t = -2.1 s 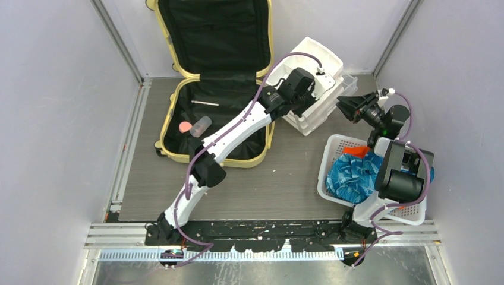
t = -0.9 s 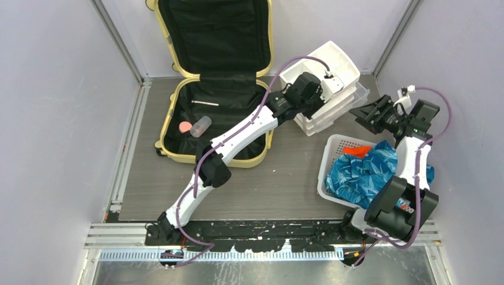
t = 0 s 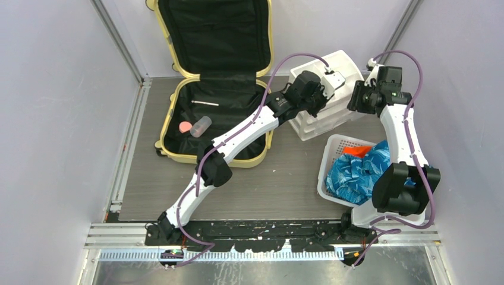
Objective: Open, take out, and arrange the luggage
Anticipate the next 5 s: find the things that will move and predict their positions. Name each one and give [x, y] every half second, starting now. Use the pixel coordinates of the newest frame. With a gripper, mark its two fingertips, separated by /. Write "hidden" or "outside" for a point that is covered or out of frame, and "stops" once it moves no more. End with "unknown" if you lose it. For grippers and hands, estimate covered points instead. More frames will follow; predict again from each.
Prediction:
small translucent bottle: [201, 126] [201, 126] [201, 126] hidden [203, 127] [209, 127] [209, 127] [209, 127] [209, 126] [209, 125] [224, 114]
robot's left gripper: [323, 103]/[325, 105] [324, 103]/[326, 106] [325, 97]/[331, 103] [242, 95]/[257, 105] [196, 130]/[212, 136] [197, 125]/[211, 132] [206, 128]/[215, 141] [206, 118]/[214, 132] [208, 119]/[213, 134] [209, 121]/[212, 131] [219, 104]/[227, 110]
robot's right gripper: [349, 107]/[358, 109] [354, 115]/[366, 115] [345, 114]/[367, 112] [323, 133]/[337, 125] [320, 140]/[331, 133] [319, 140]/[330, 133] stops

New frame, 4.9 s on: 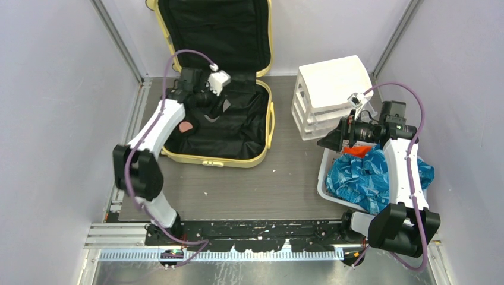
small translucent bottle: [217, 110] [277, 142] [301, 149] [310, 143] [318, 138] [327, 131] [337, 124] [347, 118] stops
robot's left gripper: [215, 106]/[223, 113] [274, 140]/[279, 142] [299, 146]/[304, 149] [301, 144]/[306, 147] [297, 146]/[305, 150] [272, 146]/[286, 161] [256, 153]/[270, 170] [256, 155]/[271, 170] [256, 155]/[271, 171] [255, 154]/[270, 170] [251, 157]/[266, 173]
robot's right gripper: [318, 142]/[327, 134] [311, 142]/[317, 133] [298, 132]/[307, 129] [296, 137]/[302, 134] [299, 137]/[305, 134] [340, 103]/[348, 109] [357, 97]/[358, 109] [357, 103]/[358, 115] [358, 96]/[360, 118] [361, 89]/[375, 105] [353, 123]/[362, 121]

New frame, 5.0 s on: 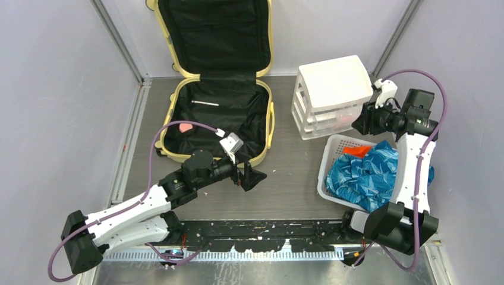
white plastic drawer organizer: [333, 97] [331, 96] [329, 93] [330, 92] [330, 91] [330, 93] [330, 94] [325, 89] [319, 84] [317, 80] [316, 76]
robot's left gripper: [251, 157]/[266, 174] [250, 158]/[265, 174] [250, 158]/[265, 174] [268, 117]/[285, 120] [292, 76]/[311, 72] [295, 89]/[310, 86] [304, 82]/[305, 82] [299, 81]/[301, 80] [290, 80]/[292, 78] stops
robot's right gripper: [353, 125]/[362, 122] [347, 124]/[350, 123] [340, 108]/[344, 108] [342, 114]/[354, 115] [345, 117]/[355, 119] [347, 117]/[357, 119] [347, 116]/[356, 120] [344, 114]/[351, 120] [341, 95]/[343, 103] [330, 92]/[330, 100] [327, 85]/[325, 93]

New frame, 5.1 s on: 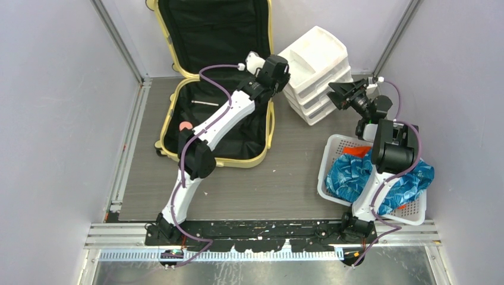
white plastic drawer organizer: [316, 76] [320, 76] [328, 79] [331, 77] [331, 77] [326, 80] [321, 82] [323, 87] [325, 91] stops
robot's left gripper: [288, 77]/[289, 76] [290, 74]/[291, 73] [292, 74]/[293, 72] [290, 72]/[292, 71] [286, 73]/[287, 72] [284, 71]/[286, 70] [284, 69]/[286, 68] [290, 72]/[292, 71] [296, 74]/[298, 74] [299, 80]/[301, 79] [298, 80]/[300, 79]
robot's right gripper: [328, 84]/[326, 92] [336, 84]/[332, 91] [340, 88]/[336, 95] [343, 87]/[339, 93] [337, 93]/[335, 97] [329, 105]/[328, 107] [326, 106]/[326, 107] [330, 112]/[331, 117] [331, 112]/[337, 121] [335, 120]/[343, 121] [324, 116]/[326, 115]

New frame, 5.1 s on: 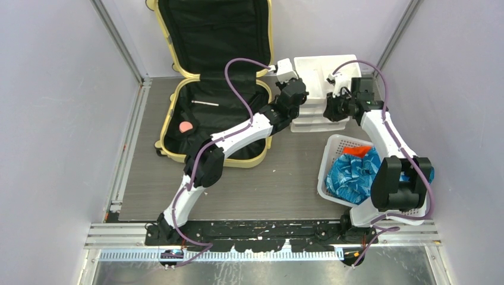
robot's left gripper: [298, 80]/[301, 79] [299, 80]/[301, 79] [298, 80]/[300, 79] [299, 80]/[301, 79] [299, 79]/[301, 79] [300, 79]/[301, 79] [300, 80]/[302, 79] [300, 79]/[302, 78] [299, 78]/[301, 77] [288, 74]/[297, 69] [271, 92]/[281, 90]
robot's right gripper: [325, 115]/[326, 114] [323, 122]/[324, 121] [316, 125]/[325, 119] [320, 137]/[322, 118] [319, 134]/[320, 115] [321, 140]/[320, 124] [321, 140]/[319, 127] [325, 141]/[319, 119] [320, 138]/[313, 116] [336, 98]/[344, 75] [330, 103]/[335, 88]

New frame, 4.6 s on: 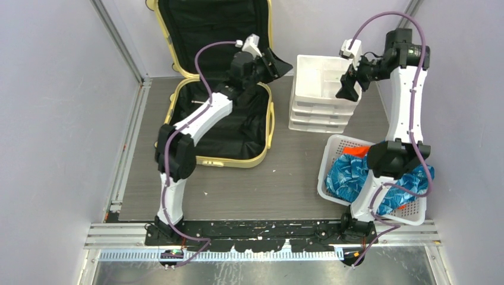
white plastic drawer organizer: [325, 93] [325, 93] [327, 94] [328, 92] [328, 89] [330, 89] [331, 88] [333, 88] [334, 88] [335, 89] [336, 93]
robot's left gripper: [283, 71]/[293, 67] [269, 102]/[278, 100] [273, 114]/[280, 110] [291, 119]/[298, 112] [300, 105]/[307, 97] [305, 98]/[308, 92] [308, 98]/[311, 89] [311, 95]/[312, 90] [310, 96]/[311, 91] [305, 102]/[306, 96] [295, 120]/[300, 110]
robot's right gripper: [335, 96]/[343, 76] [325, 105]/[328, 90] [324, 102]/[324, 101] [322, 83]/[323, 82] [322, 80]/[323, 80] [322, 79]/[323, 78] [322, 78]/[323, 78] [327, 78]/[328, 77] [334, 78]/[335, 77] [332, 81]/[332, 81] [333, 91]/[333, 90]

